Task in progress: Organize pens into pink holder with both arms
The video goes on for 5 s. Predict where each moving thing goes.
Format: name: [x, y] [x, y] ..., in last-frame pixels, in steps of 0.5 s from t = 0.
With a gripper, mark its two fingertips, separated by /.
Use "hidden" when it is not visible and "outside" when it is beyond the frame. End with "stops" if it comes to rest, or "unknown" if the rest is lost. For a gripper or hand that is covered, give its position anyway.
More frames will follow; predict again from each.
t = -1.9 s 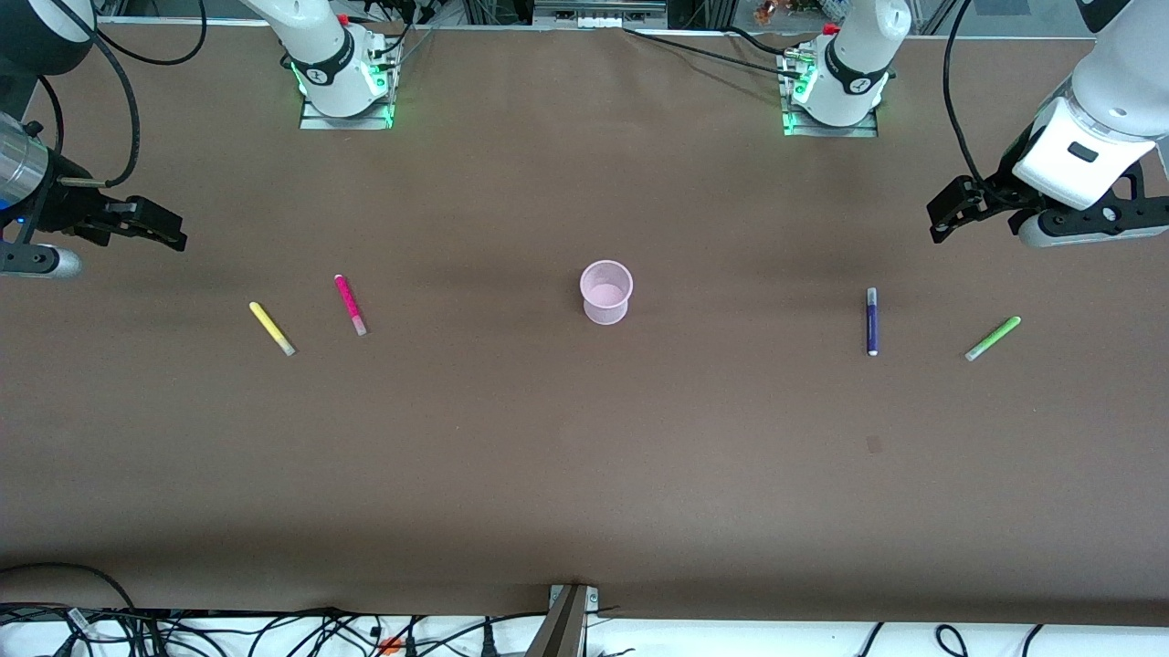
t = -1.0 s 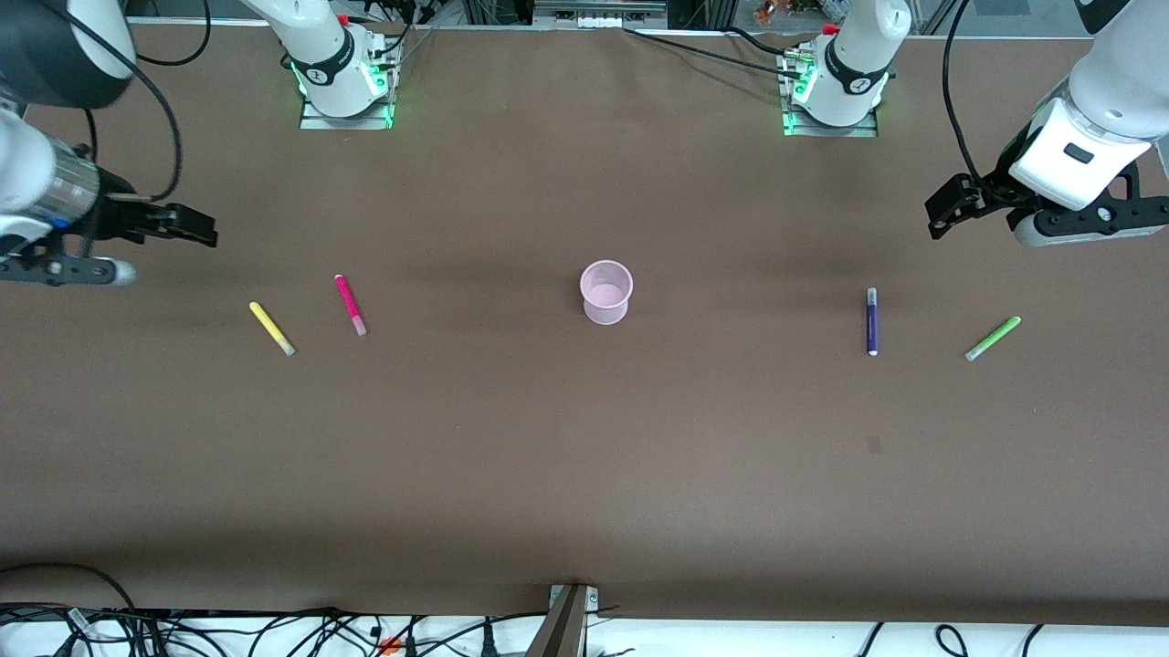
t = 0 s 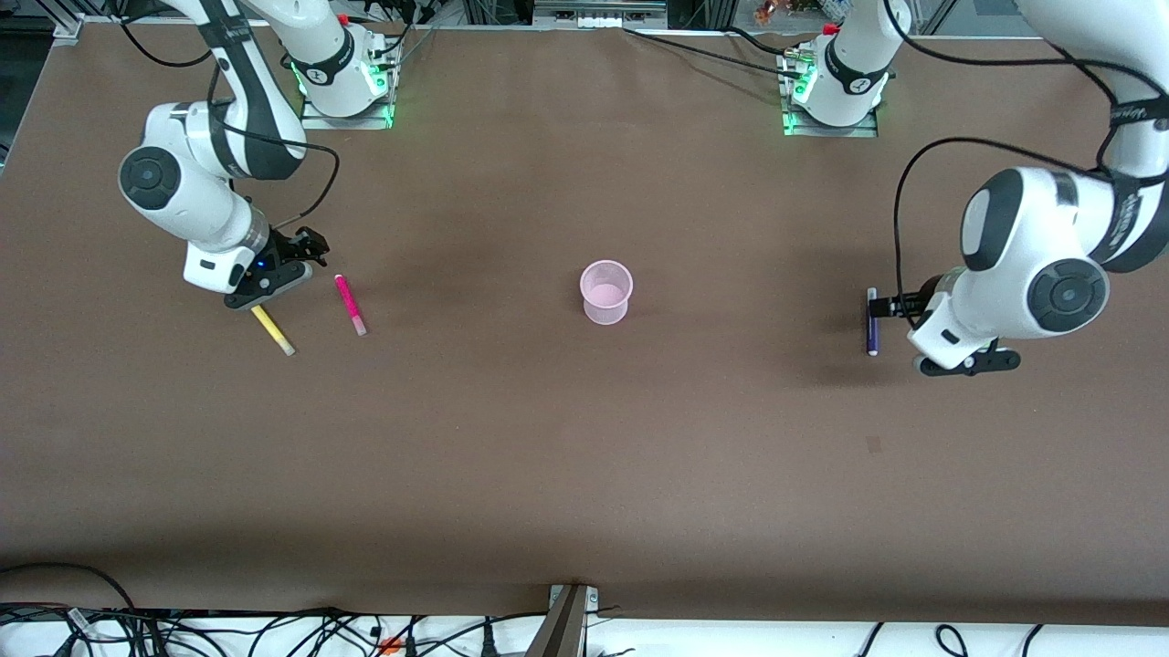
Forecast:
pink pen: [349, 305] [349, 305] [349, 305] [348, 306] [347, 307] [338, 310] [316, 309] [293, 310] [269, 306] stops
purple pen: [871, 321] [871, 321] [871, 321] [872, 320] [873, 319] [875, 313] [846, 297] [738, 293] [634, 315] [597, 301] [592, 296]
robot's left gripper: [880, 306]/[937, 301] [879, 337]/[932, 341] [857, 337]/[905, 342] [854, 341]/[896, 346] [869, 346]/[885, 349] [871, 342]/[880, 343] [833, 331]/[843, 334] [717, 318]/[723, 325] [604, 321]/[609, 332] [568, 304]/[572, 314] [569, 292]/[572, 302]
robot's right gripper: [273, 285]/[319, 263] [309, 304]/[351, 283] [324, 303]/[346, 292] [327, 299]/[346, 290] [333, 297]/[341, 293] [327, 302]/[335, 298] [301, 293]/[310, 289] [277, 294]/[286, 290] [249, 290]/[259, 285] stops

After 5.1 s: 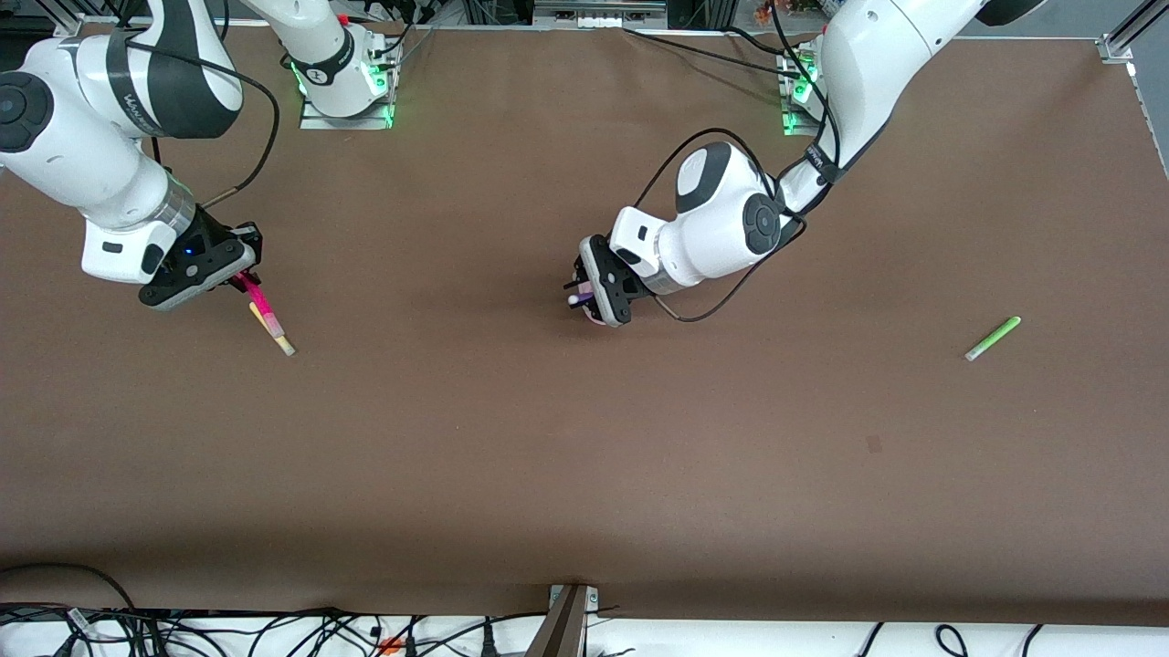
pink pen: [261, 305] [267, 301] [391, 296] [499, 291] [528, 282] [556, 274] [573, 267] [579, 270] [590, 276] [598, 280] [604, 283]
robot's left gripper: [568, 289]/[573, 305] [585, 249]/[603, 301] [695, 230]/[721, 280] [834, 275]/[880, 315] [951, 308]/[1019, 340] [1024, 271]/[1105, 292] [1033, 259]/[1111, 265] [1027, 223]/[1104, 227] [1022, 226]/[1099, 230] [1027, 235]/[1103, 235] [1009, 241]/[1086, 243]
robot's right gripper: [243, 287]/[252, 281] [247, 283]/[256, 277] [330, 251]/[340, 244] [474, 280]/[480, 273] [533, 277]/[536, 271] [547, 265]/[549, 260] [558, 261]/[560, 256] [564, 263]/[566, 259] [572, 270]/[574, 266] [577, 267]/[580, 263] [573, 273]/[584, 257]

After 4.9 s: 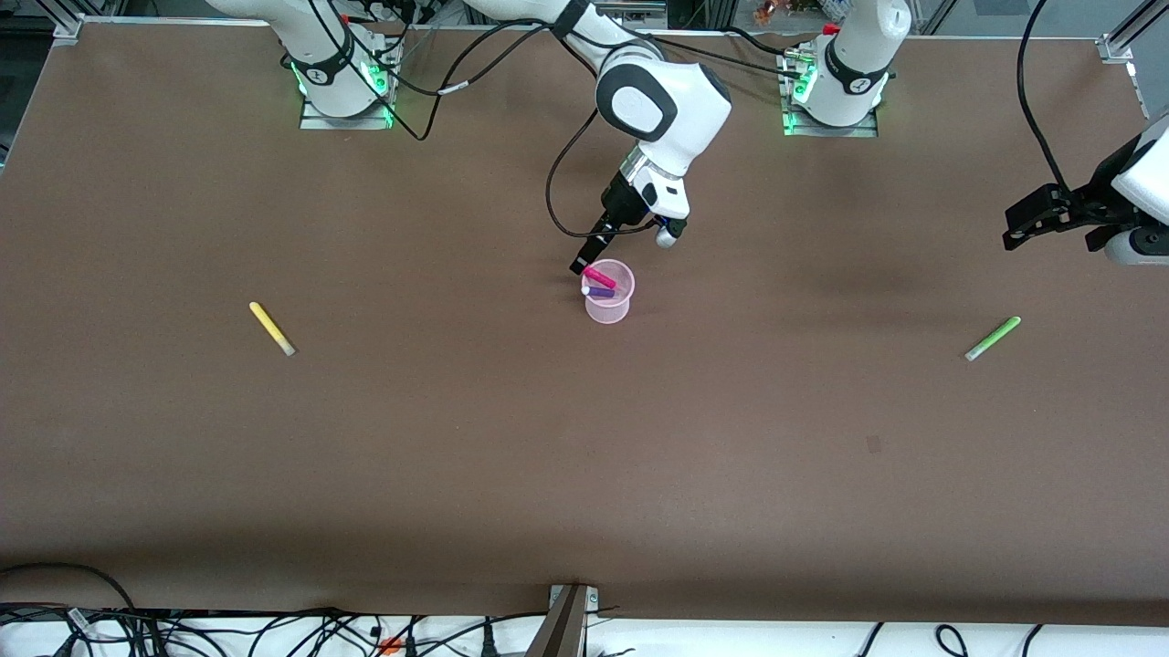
robot's left gripper: [1008, 242]/[1085, 243] [1005, 231]/[1083, 233] [1011, 228]/[1089, 229] [1006, 227]/[1084, 228] [1011, 224]/[1088, 225] [1008, 224]/[1085, 225] [1004, 224]/[1081, 226] [994, 223]/[1072, 226] stops
robot's right gripper: [574, 272]/[582, 259] [554, 273]/[575, 248] [372, 226]/[436, 201] [178, 241]/[260, 222] [135, 254]/[218, 243] [113, 261]/[194, 254] [116, 272]/[188, 270] stops

